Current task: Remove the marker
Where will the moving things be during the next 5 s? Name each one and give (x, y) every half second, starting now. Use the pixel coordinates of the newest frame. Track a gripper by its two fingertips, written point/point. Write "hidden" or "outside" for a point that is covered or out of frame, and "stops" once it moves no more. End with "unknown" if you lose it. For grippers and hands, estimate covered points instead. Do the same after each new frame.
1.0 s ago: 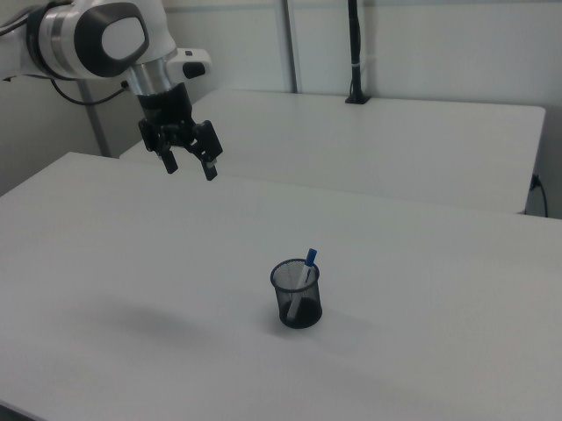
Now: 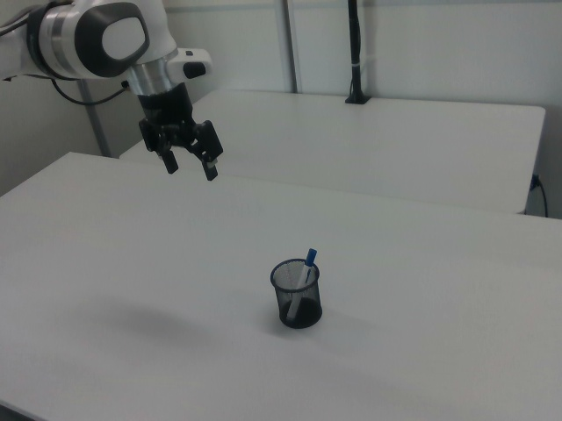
blue and white marker: (301, 284) (301, 284) (301, 284) (301, 284) (301, 284) (299, 281) (271, 251) (244, 221) (216, 200) (184, 242) (172, 265)
gripper: (213, 177)/(177, 172) (217, 178)/(181, 173) (261, 185)/(219, 187) (323, 216)/(286, 211) (330, 251)/(295, 244) (321, 261)/(311, 258) (319, 257)/(312, 255) (299, 199)/(292, 196) (229, 168)/(222, 166) (195, 220)/(188, 219) (182, 246)/(175, 244)

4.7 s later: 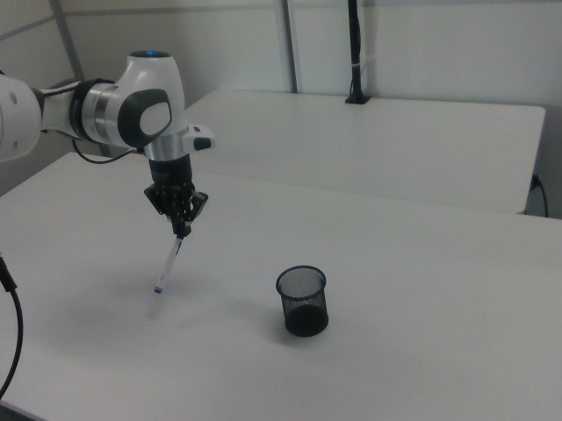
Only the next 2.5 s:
blue and white marker: (170, 260) (174, 269) (178, 279) (182, 286) (185, 287) (187, 288)
gripper: (188, 234)/(180, 233) (185, 252)/(179, 250) (197, 258)/(180, 254) (203, 240)/(171, 231) (189, 188)/(155, 179) (179, 171)/(144, 160)

